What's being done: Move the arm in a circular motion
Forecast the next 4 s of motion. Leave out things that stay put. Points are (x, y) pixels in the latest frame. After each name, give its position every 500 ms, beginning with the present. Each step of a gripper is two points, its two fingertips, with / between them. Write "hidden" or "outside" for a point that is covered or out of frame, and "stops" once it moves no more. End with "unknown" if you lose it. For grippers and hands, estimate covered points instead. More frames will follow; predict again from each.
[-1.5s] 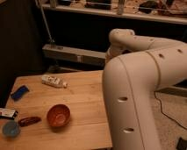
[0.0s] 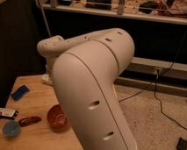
robot's right gripper: (54, 86)/(59, 82) (49, 89)/(64, 78) stops

